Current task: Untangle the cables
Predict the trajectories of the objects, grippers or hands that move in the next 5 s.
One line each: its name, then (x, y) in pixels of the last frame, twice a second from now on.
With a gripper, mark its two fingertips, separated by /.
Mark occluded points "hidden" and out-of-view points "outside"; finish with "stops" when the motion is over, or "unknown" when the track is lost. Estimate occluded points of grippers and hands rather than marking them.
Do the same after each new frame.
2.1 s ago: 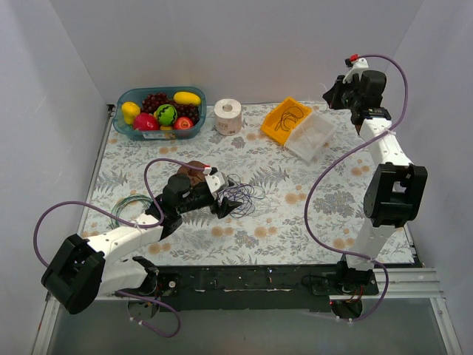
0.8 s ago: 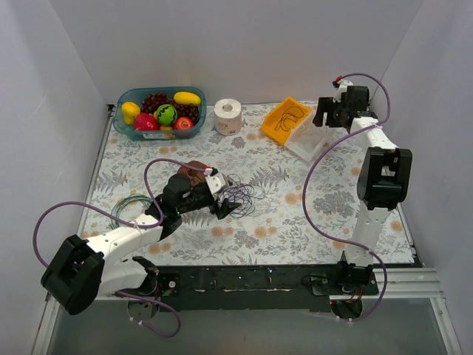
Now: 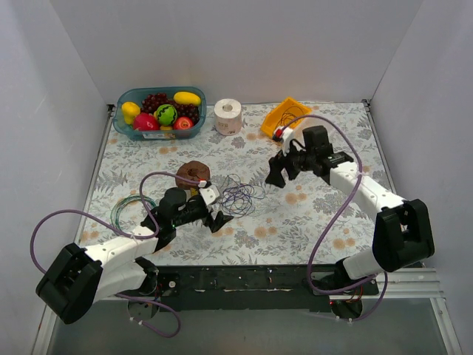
thin white cable: (245, 198) (245, 198) (245, 197) (239, 185) (239, 161) (241, 129) (245, 117) (248, 112) (231, 109) (225, 112) (225, 123)
thin dark purple cable: (242, 196) (242, 196) (242, 196) (237, 193) (239, 191) (240, 191) (238, 192) (239, 192) (238, 183) (236, 185) (236, 187)
thin black cable: (239, 198) (239, 198) (239, 198) (231, 198) (230, 196) (230, 195) (227, 197) (227, 197) (231, 190) (232, 192) (233, 195)
thin purple cable: (236, 195) (236, 195) (236, 195) (231, 191) (231, 190) (231, 190) (230, 191) (230, 192) (235, 180) stops
robot's left gripper: (223, 196)/(233, 216) (223, 196)/(234, 216) (224, 195)/(234, 215) (233, 167)/(245, 193) (237, 173)/(246, 195) (237, 176)/(245, 199) (238, 168)/(248, 192) (250, 165)/(250, 166) (236, 95)/(237, 97) (229, 98)/(230, 100) (236, 111)/(237, 113)
robot's right gripper: (266, 179)/(277, 165) (264, 198)/(273, 190) (266, 195)/(266, 195) (241, 151)/(241, 151) (237, 113)/(237, 113) (260, 42)/(260, 42) (270, 27)/(270, 27) (270, 42)/(270, 42) (275, 73)/(275, 73) (267, 102)/(272, 98) (260, 150)/(272, 133)

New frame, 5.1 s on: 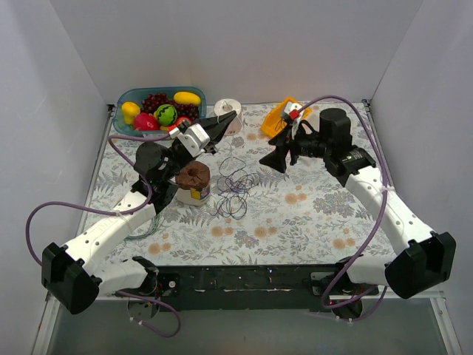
thin white cable: (225, 126) (225, 129) (224, 132) (219, 127) (215, 123) (214, 122) (217, 123) (227, 128) (218, 134) (234, 151) (245, 161)
thin dark purple cable: (236, 188) (236, 188) (236, 188) (237, 195) (237, 197) (237, 197) (237, 197) (237, 197) (244, 198) stops
thin black cable: (233, 195) (233, 195) (233, 195) (235, 200) (236, 201) (236, 201) (236, 201) (237, 201) stops
robot's left gripper: (236, 111)/(237, 112) (236, 111)/(237, 112) (236, 112)/(237, 113) (220, 95)/(221, 96) (215, 88)/(217, 89) (216, 89)/(218, 90) (217, 90)/(218, 91) (225, 108)/(226, 110) (223, 113)/(224, 115) (228, 131)/(239, 147) (235, 161)/(246, 190)
robot's right gripper: (259, 159)/(268, 142) (243, 166)/(248, 153) (239, 160)/(239, 160) (252, 180)/(252, 180) (255, 188)/(257, 187) (247, 166)/(256, 147) (220, 156)/(222, 150) (233, 146)/(233, 146) (256, 150)/(256, 150) (262, 145)/(262, 145) (262, 138)/(262, 138)

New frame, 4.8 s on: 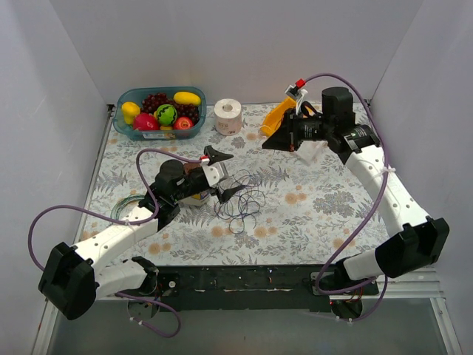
thin white cable: (244, 163) (250, 156) (260, 139) (292, 87) (323, 62) (324, 68) (320, 92) (317, 117) (313, 130) (311, 134) (310, 135)
robot's left gripper: (234, 156)/(246, 185) (243, 179)/(248, 200) (247, 191)/(251, 208) (242, 191)/(247, 214) (241, 191)/(246, 215) (240, 191)/(245, 215) (239, 190)/(245, 214) stops
robot's right gripper: (262, 145)/(262, 145) (260, 133)/(260, 133) (261, 128)/(261, 128) (292, 67)/(292, 67) (337, 33)/(337, 33) (339, 38)/(339, 38) (334, 60)/(334, 60) (327, 95)/(327, 95) (318, 127)/(318, 127) (309, 128)/(324, 129) (318, 110)/(340, 110)

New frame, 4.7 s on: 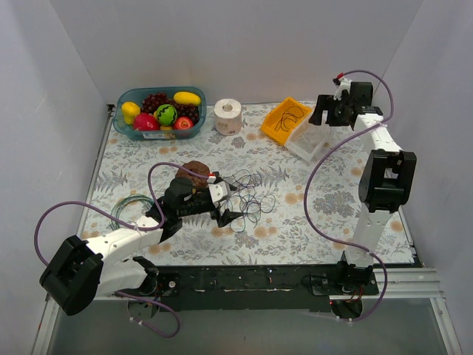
thin dark purple cable: (251, 203) (251, 203) (251, 203) (251, 203) (245, 181) (247, 156) (253, 112) (279, 89) (293, 93) (297, 83) (290, 113)
robot's left gripper: (237, 189)/(244, 213) (232, 190)/(243, 210) (220, 200)/(234, 213) (219, 201)/(233, 214) (220, 198)/(234, 214) stops
robot's right gripper: (310, 121)/(328, 121) (309, 120)/(333, 114) (271, 197)/(284, 184) (268, 200)/(273, 197) (251, 160)/(251, 160) (257, 110)/(257, 110) (268, 84)/(268, 84) (295, 54)/(295, 54) (309, 53)/(309, 53) (316, 47)/(316, 47) (306, 102)/(306, 102)

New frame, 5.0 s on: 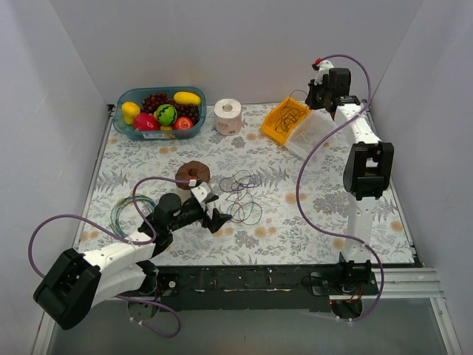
thin dark purple cable: (290, 113) (286, 119) (285, 121) (285, 121) (285, 121) (285, 121) hidden hidden hidden (285, 121) (285, 121)
thin black cable: (242, 203) (242, 203) (242, 203) (242, 203) (242, 203) (240, 196) (232, 159) (247, 127) (271, 104) (291, 86) (293, 95)
thin purple cable: (241, 185) (241, 185) (241, 185) (241, 185) (241, 185) (240, 184) (233, 177) (223, 184) stops
robot's left gripper: (219, 197)/(232, 215) (218, 197)/(231, 214) (218, 196)/(231, 214) (213, 198)/(227, 210) (208, 203)/(223, 211) stops
robot's right gripper: (306, 102)/(306, 102) (294, 116)/(294, 116) (287, 104)/(306, 98) (270, 133)/(289, 123) (236, 206)/(249, 197) (241, 210)/(241, 210) (229, 144)/(229, 144) (251, 95)/(251, 95) (290, 42)/(290, 42) (305, 44)/(305, 44) (310, 60)/(310, 60)

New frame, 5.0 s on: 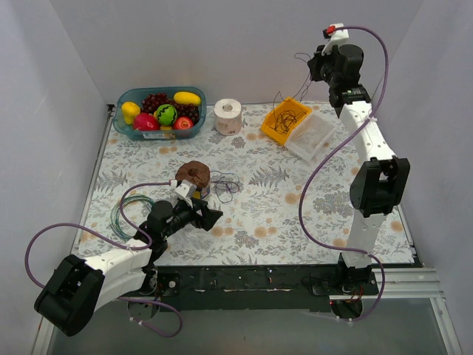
thin black cable: (293, 95) (290, 111) (285, 119) stops
thin purple cable: (224, 186) (224, 186) (224, 186) (224, 186) (224, 186) (224, 186) (224, 179) (239, 107) (275, 78) (285, 102) (285, 111)
robot's left gripper: (208, 202)/(222, 211) (207, 202)/(222, 211) (207, 202)/(222, 211) (207, 201)/(221, 210) (203, 192)/(219, 201) stops
robot's right gripper: (310, 62)/(310, 62) (304, 91)/(304, 91) (296, 116)/(296, 116) (284, 109)/(302, 107) (243, 148)/(253, 130) (230, 191)/(239, 176) (232, 183)/(232, 183) (248, 104)/(248, 104) (295, 71)/(295, 71) (294, 100)/(294, 100) (294, 112)/(294, 112)

